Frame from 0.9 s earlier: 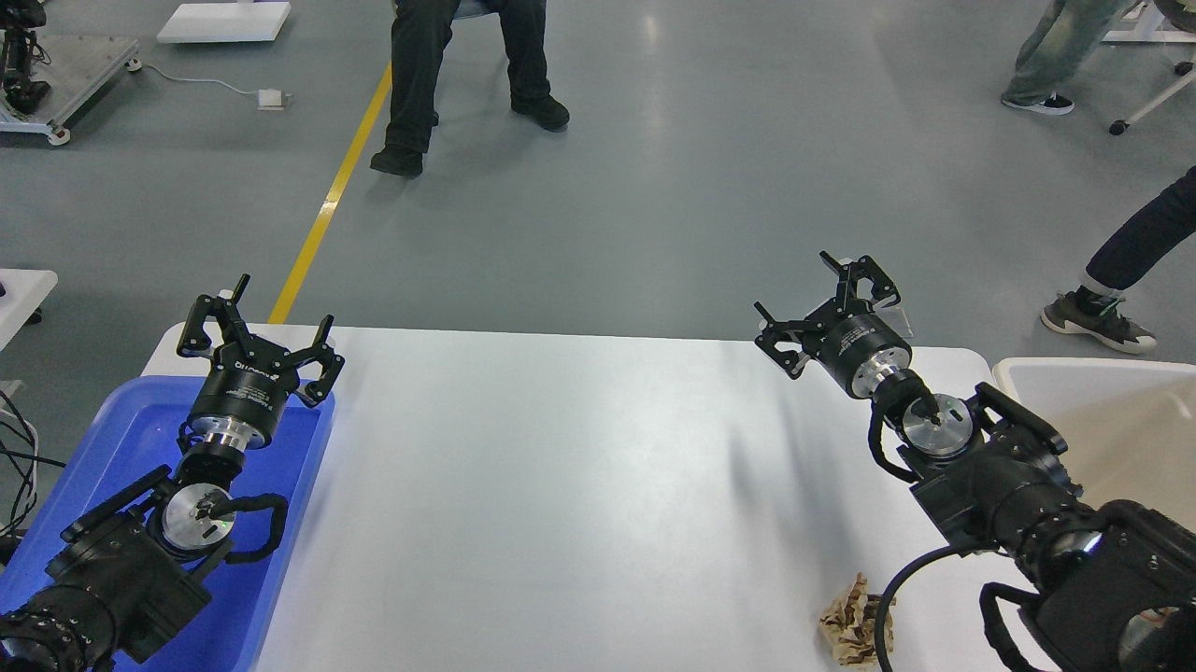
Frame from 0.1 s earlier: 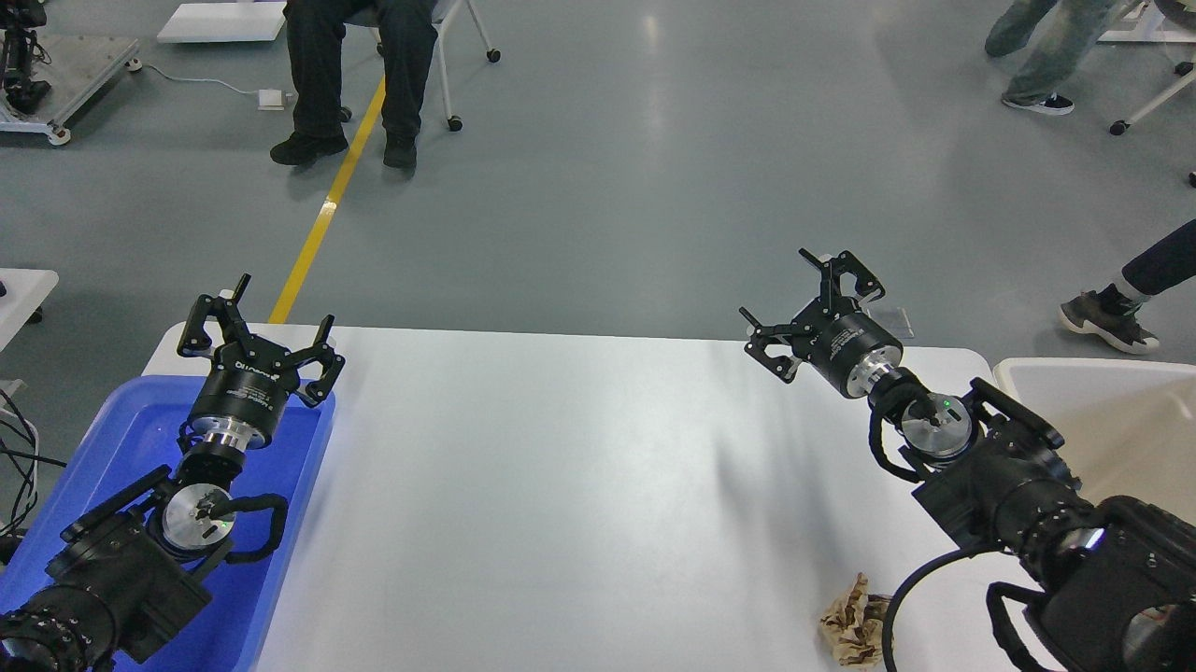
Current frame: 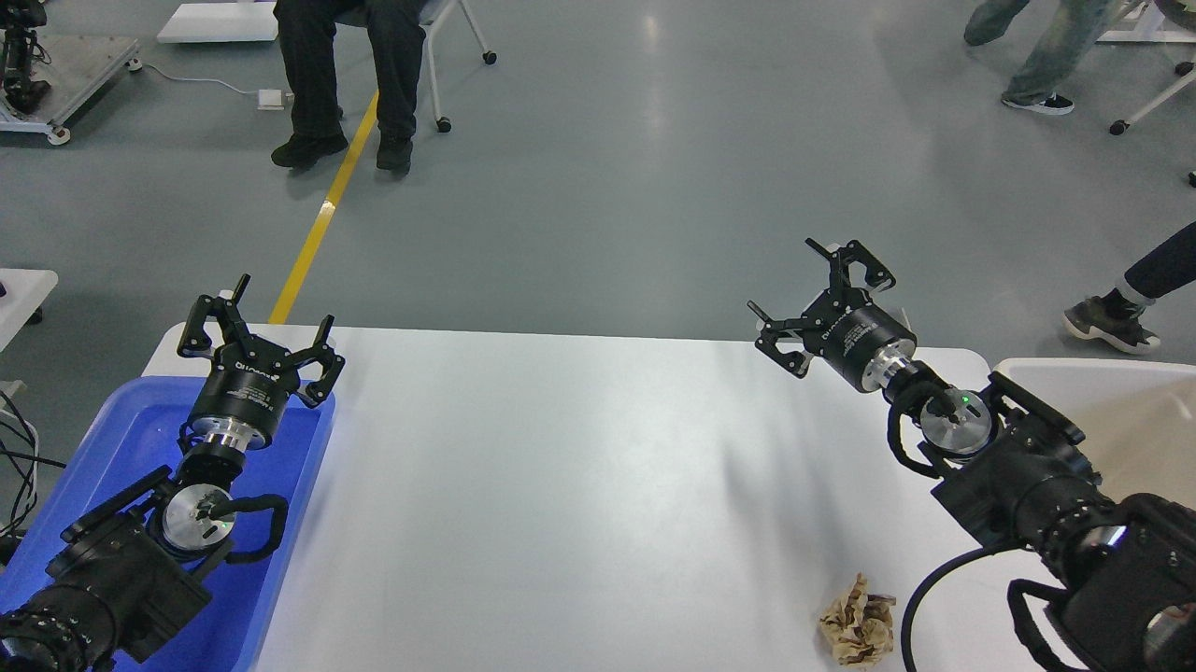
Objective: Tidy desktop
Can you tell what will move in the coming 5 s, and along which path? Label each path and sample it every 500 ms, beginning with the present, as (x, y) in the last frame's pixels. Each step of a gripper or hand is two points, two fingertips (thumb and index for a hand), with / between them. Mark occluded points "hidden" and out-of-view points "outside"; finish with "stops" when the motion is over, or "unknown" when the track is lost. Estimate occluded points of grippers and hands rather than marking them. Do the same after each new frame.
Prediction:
colourful puzzle cube: hidden hidden hidden (215, 47) (179, 50) (107, 63) (37, 101) (7, 110) (2, 102) (19, 79) (45, 50)
human hand on the left: outside outside outside (206, 32)/(200, 54) (170, 35)/(168, 60) (96, 50)/(98, 76) (27, 84)/(22, 114) outside outside outside outside
human hand on the right: outside outside outside (224, 32)/(217, 62) (191, 37)/(181, 65) (118, 52)/(105, 78) (53, 89)/(31, 117) (13, 100)/(3, 120) (11, 93)/(0, 111) (29, 71)/(14, 88) (56, 42)/(37, 57)
robot's right gripper: (813, 246)/(758, 299) (872, 241)/(836, 312) (894, 289)/(891, 364) (849, 385)/(894, 413) (831, 489)/(883, 492) (829, 544)/(881, 538) (827, 567)/(881, 562) (822, 589)/(876, 584) (824, 591)/(876, 585) (823, 601)/(862, 596) (833, 604)/(833, 604)

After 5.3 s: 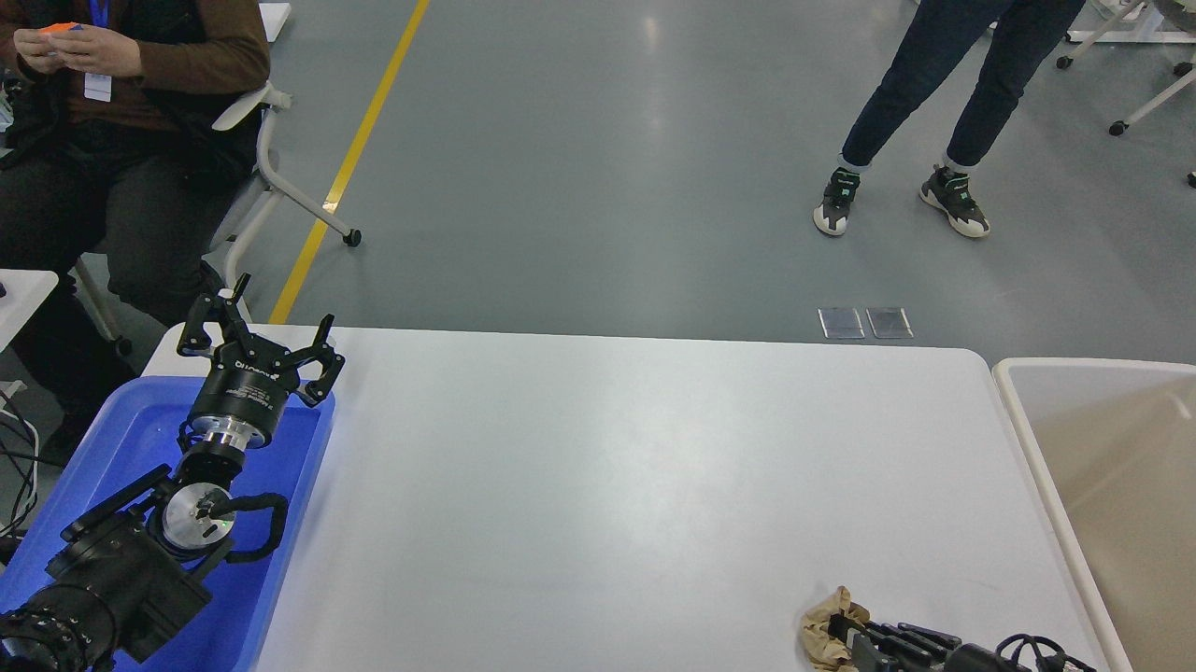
crumpled brown paper ball: (833, 631) (833, 614) (924, 473) (1027, 372) (1156, 353) (1168, 424) (1145, 477) hidden hidden hidden hidden
colourful puzzle cube: (58, 35) (60, 30) (58, 39) (60, 37) (60, 39) (55, 29) (54, 31) (61, 28) (73, 23) (133, 41) (153, 38)
human hand on the left: (49, 34)/(54, 49) (50, 28)/(54, 45) (46, 35)/(52, 50) (49, 34)/(54, 50) (47, 35)/(52, 50) (41, 32)/(49, 50) (44, 33)/(50, 49) (51, 31)/(58, 46) (64, 29)/(73, 43) (120, 36)/(132, 56) (139, 32)/(153, 55)
human hand on the right: (69, 28)/(49, 41) (73, 21)/(52, 34) (76, 32)/(54, 50) (78, 35)/(58, 52) (77, 39)/(54, 52) (73, 30)/(52, 44) (70, 30)/(51, 43) (76, 26)/(57, 38) (88, 22)/(70, 33) (152, 32)/(136, 52) (171, 24)/(164, 51)
robot's right gripper: (832, 604)/(832, 604) (834, 578)/(834, 578) (913, 442)/(913, 442) (1029, 338)/(1029, 338) outside outside (1183, 479)/(1183, 479) (1182, 450)/(1184, 522) (1182, 442)/(1178, 514) (1180, 375)/(1122, 432) (1046, 275)/(974, 321)

